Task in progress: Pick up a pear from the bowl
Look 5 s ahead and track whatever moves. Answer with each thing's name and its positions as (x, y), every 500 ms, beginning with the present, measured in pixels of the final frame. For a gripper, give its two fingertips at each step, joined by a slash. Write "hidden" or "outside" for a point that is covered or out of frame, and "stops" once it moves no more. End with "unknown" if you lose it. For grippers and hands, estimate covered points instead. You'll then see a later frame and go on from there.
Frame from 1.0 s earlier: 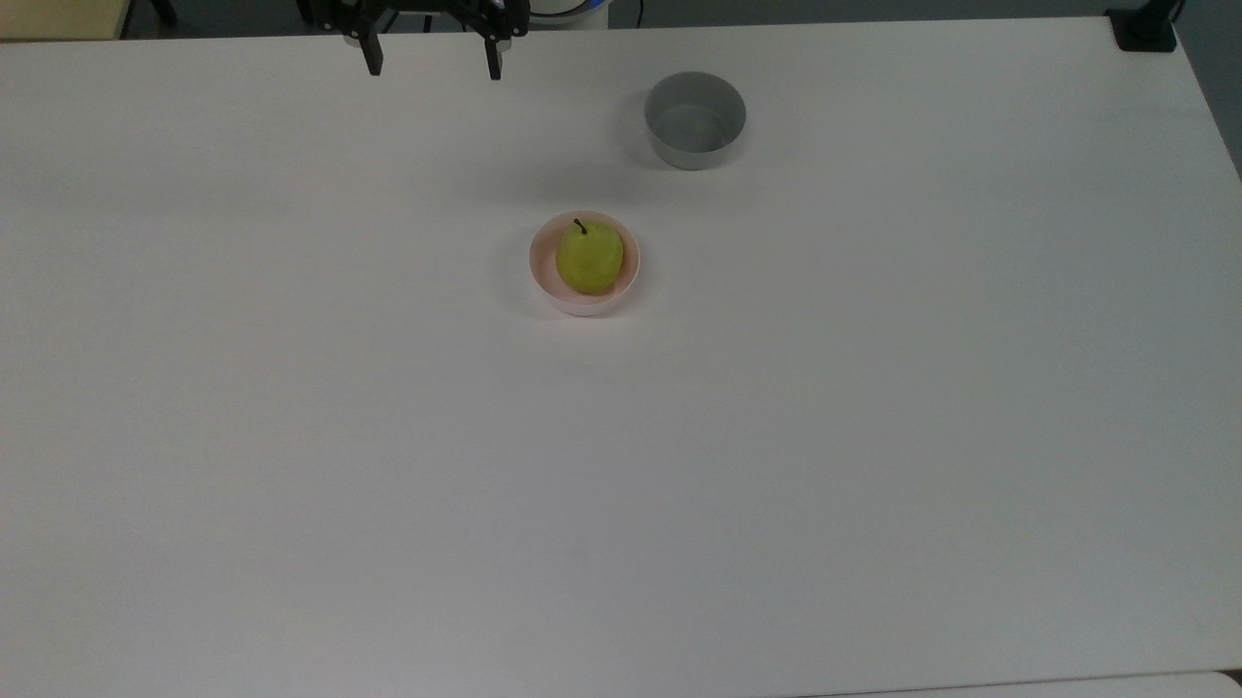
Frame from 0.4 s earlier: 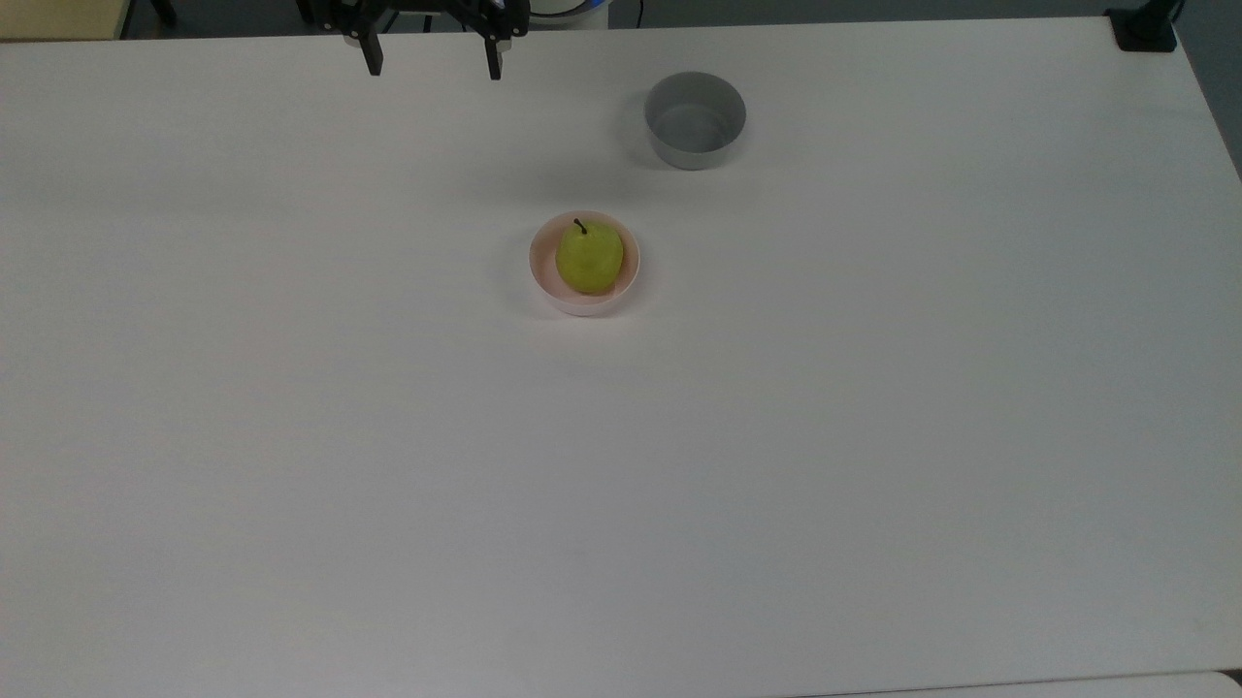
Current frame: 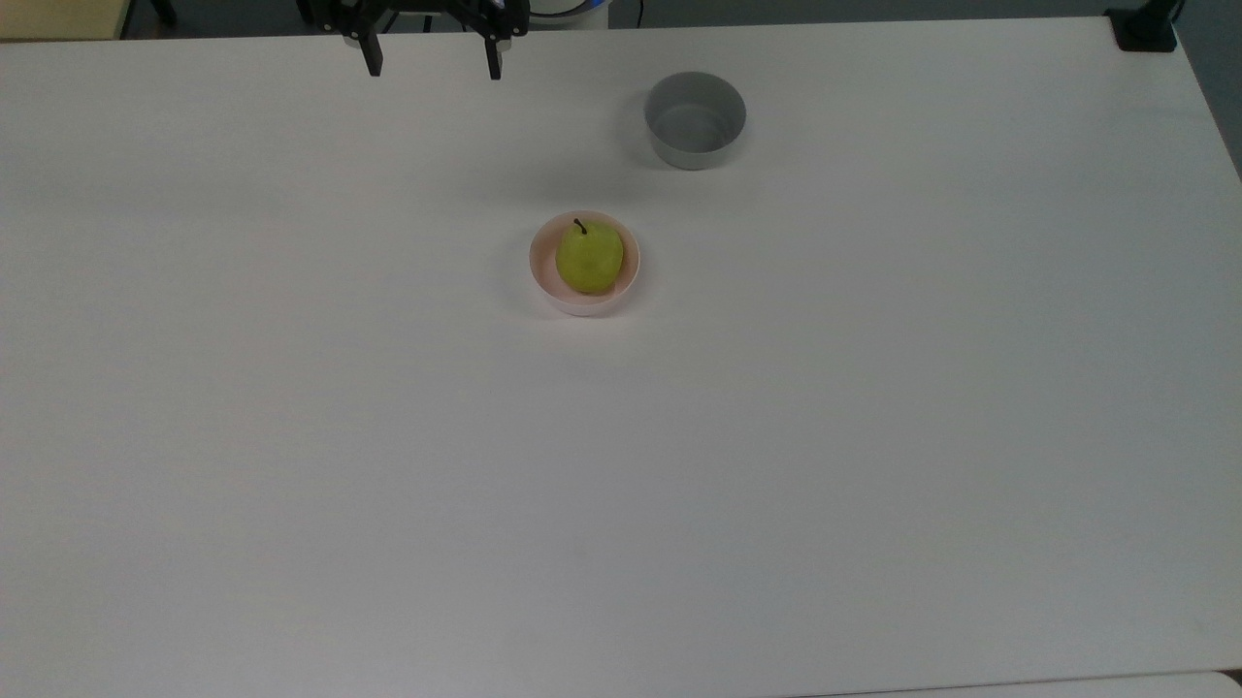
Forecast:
green pear: (590, 258) (590, 258) (590, 258) (590, 258) (589, 258) (584, 259) (562, 238) (518, 185) (433, 148) (332, 155) (276, 233)
gripper: (377, 74)/(490, 76) (419, 110)/(528, 92) (488, 182)/(583, 160) (530, 216)/(616, 193) (549, 245)/(628, 225) (563, 245)/(619, 231) (549, 234)/(608, 222) (477, 169)/(548, 162) (411, 143)/(486, 140) (279, 144)/(352, 137) (238, 224)/(303, 217)

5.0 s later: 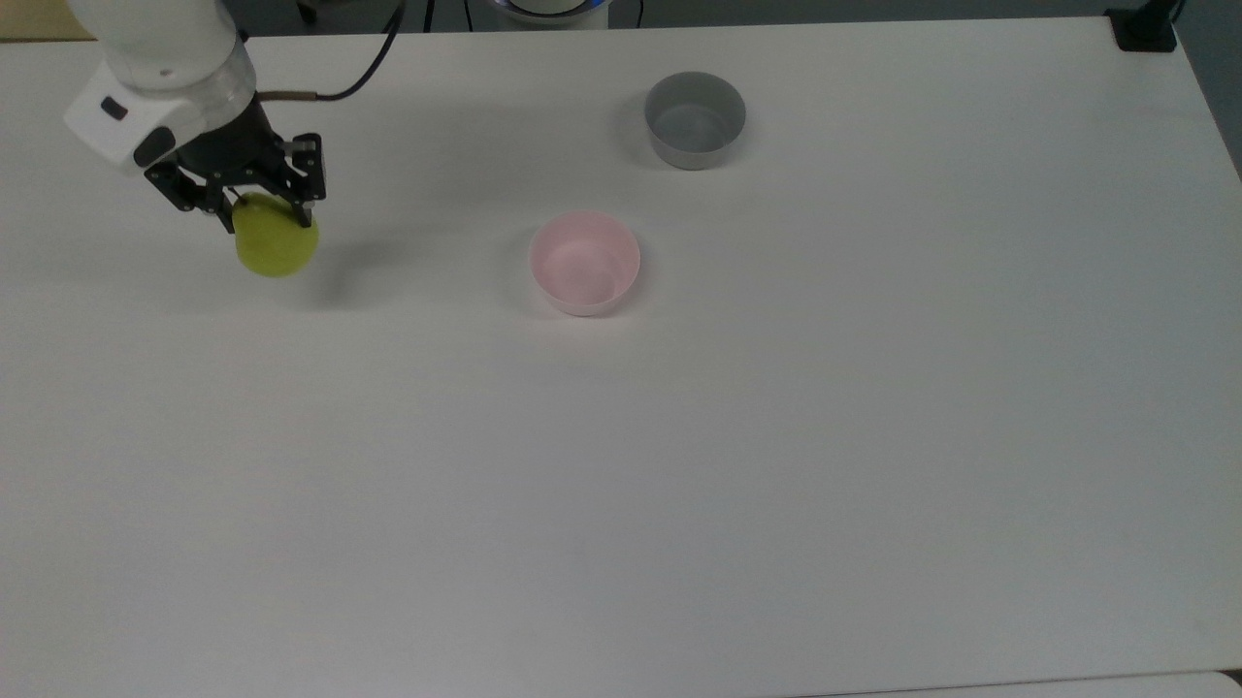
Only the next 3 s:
green pear: (276, 235) (277, 282) stops
gripper: (238, 224)/(303, 218) (244, 267)/(303, 262) (246, 270)/(306, 265) (203, 233)/(297, 236) (257, 80)/(370, 86) (376, 43)/(492, 41) (386, 63)/(500, 60)

